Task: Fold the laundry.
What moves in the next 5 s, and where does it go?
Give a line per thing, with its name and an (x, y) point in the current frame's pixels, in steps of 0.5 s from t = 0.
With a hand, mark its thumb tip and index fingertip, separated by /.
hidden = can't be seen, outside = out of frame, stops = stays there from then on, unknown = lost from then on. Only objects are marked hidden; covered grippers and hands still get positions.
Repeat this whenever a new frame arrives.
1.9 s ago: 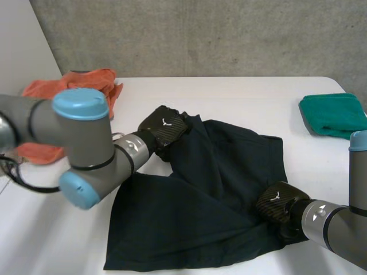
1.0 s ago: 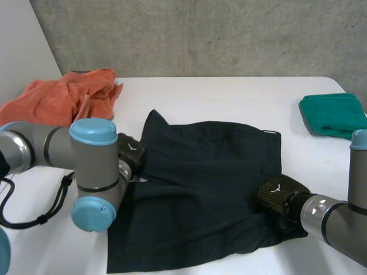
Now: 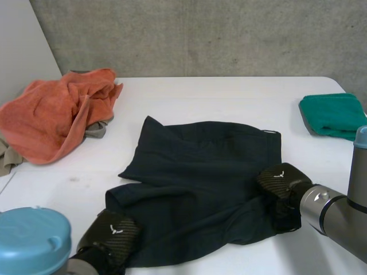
black shorts: (202, 191) (218, 218) (228, 170) (225, 165) (224, 165) (232, 160) (209, 170) (208, 173) (206, 178) (205, 174) (200, 167)
left robot hand: (131, 261)/(141, 234) (138, 274)/(145, 261) (165, 129)/(170, 113) (161, 112)/(169, 78) (161, 148)/(170, 104) (147, 162)/(160, 104) (150, 133)/(161, 70) (194, 156)/(206, 115) (178, 177)/(188, 148) (176, 158)/(201, 98) (178, 162)/(201, 109)
right robot hand: (272, 206)/(258, 183) (292, 238)/(276, 221) (278, 140)/(265, 125) (287, 133)/(272, 92) (292, 175)/(280, 158) (235, 155)/(220, 137) (226, 136)/(193, 100) (245, 159)/(230, 116) (240, 174)/(224, 147) (238, 185)/(221, 136) (226, 180)/(212, 150)

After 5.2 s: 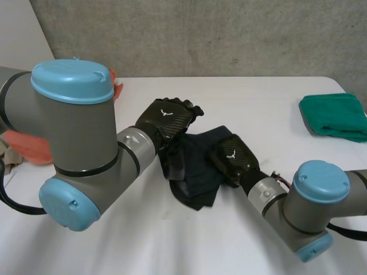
black shorts: (198, 165) (246, 146) (293, 126) (341, 107) stops
orange towel: (60, 115) (60, 115) (60, 115) (60, 115) (60, 115) (69, 108) (154, 141) (205, 165) (204, 164) (206, 164) (222, 137)
left robot hand: (179, 163)/(201, 113) (193, 164)/(220, 108) (207, 164)/(239, 104) (221, 165)/(257, 99) (109, 116)/(125, 63) (74, 87)/(81, 55) (151, 131)/(167, 94) (164, 159)/(184, 110) (154, 154)/(171, 121) (167, 146)/(182, 125) (163, 134)/(178, 105)
right robot hand: (221, 178)/(209, 156) outside outside outside (318, 100)/(288, 53) (306, 133)/(278, 81) (303, 153)/(280, 98) (282, 177)/(257, 119) (241, 192)/(220, 153) (232, 168)/(216, 139) (268, 112)/(254, 85)

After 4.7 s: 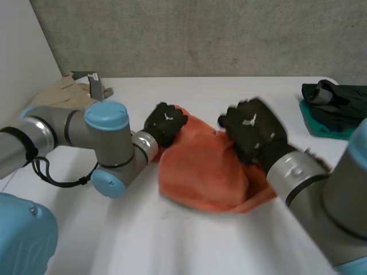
orange towel: (206, 163) (232, 119) (229, 163) (218, 163) (204, 166) (221, 126) (221, 143) (222, 137) (206, 179) (205, 147) (204, 139)
left robot hand: (171, 141)/(185, 121) (158, 129)/(174, 95) (171, 160)/(185, 131) (169, 160)/(183, 129) (166, 230)/(197, 171) (157, 201)/(177, 152) (140, 140)/(151, 87) (143, 131)/(149, 112) (127, 154)/(136, 131) (135, 121)/(141, 100) (137, 146)/(145, 125)
right robot hand: (238, 152)/(220, 121) (288, 86)/(276, 60) (290, 157)/(284, 109) (241, 180)/(233, 155) (252, 125)/(237, 99) (290, 20)/(275, 0) (268, 34)/(263, 10) (277, 26)/(281, 3) (278, 147)/(264, 129) (286, 116)/(272, 91) (280, 160)/(262, 127)

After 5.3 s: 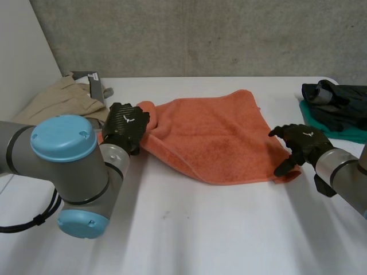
orange towel: (204, 137) (209, 133) (209, 120) (223, 153) (215, 46) (209, 78) (209, 139) (216, 133) (208, 103) (200, 72) (200, 122)
left robot hand: (138, 148)/(147, 125) (136, 131)/(143, 108) (120, 110)/(125, 85) (117, 147)/(126, 126) (105, 55)/(111, 34) (106, 104)/(112, 84) (101, 172)/(110, 151) (73, 144)/(83, 116) (87, 118)/(96, 95) (100, 92)/(108, 73) (104, 145)/(114, 126)
right robot hand: (276, 174)/(270, 135) (287, 181)/(278, 144) (314, 136)/(305, 116) (326, 127)/(311, 111) (336, 30)/(327, 22) (325, 84)/(315, 72) (318, 161)/(304, 141) (343, 146)/(327, 125) (328, 116)/(315, 95) (313, 86)/(304, 66) (303, 143)/(292, 125)

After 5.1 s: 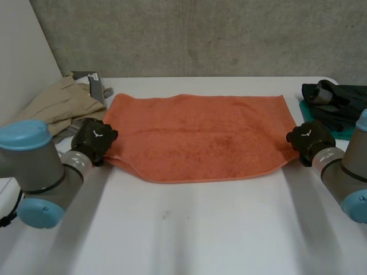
orange towel: (201, 136) (203, 142) (211, 164) (224, 52) (211, 100) (209, 160) (214, 168) (216, 160) (218, 153) (246, 158) (208, 150)
left robot hand: (104, 159)/(115, 141) (89, 167)/(100, 146) (92, 183)/(105, 165) (67, 37)/(76, 34) (85, 108)/(95, 94) (94, 180)/(106, 161) (99, 186)/(113, 160) (111, 176)/(126, 137) (121, 169)/(137, 118) (115, 165)/(132, 111) (103, 158)/(117, 102)
right robot hand: (302, 159)/(289, 141) (320, 170)/(303, 151) (339, 182)/(321, 165) outside (314, 160)/(300, 142) (331, 173)/(314, 155) (341, 182)/(323, 160) (339, 182)/(323, 151) (339, 175)/(327, 147) outside (185, 146)/(161, 123)

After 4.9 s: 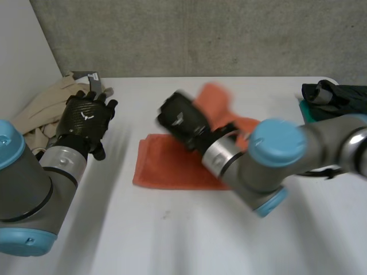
orange towel: (209, 149) (202, 153) (194, 158) (189, 163) (188, 166) (188, 166) (188, 166) (187, 148) (295, 78) (350, 65) (351, 96)
left robot hand: (100, 159)/(115, 103) (112, 156)/(128, 100) (125, 154)/(142, 97) (138, 142)/(152, 84) (162, 184)/(167, 135) (165, 155)/(179, 100) (169, 148)/(189, 93) (171, 150)/(192, 94) (185, 144)/(209, 85) (199, 150)/(227, 89) (209, 165)/(241, 103)
right robot hand: (186, 143)/(162, 120) (182, 157)/(158, 134) (178, 171)/(155, 149) (195, 161)/(172, 118) (210, 181)/(190, 138) (221, 178)/(197, 131) (212, 193)/(189, 149) (211, 158)/(194, 129) outside outside outside

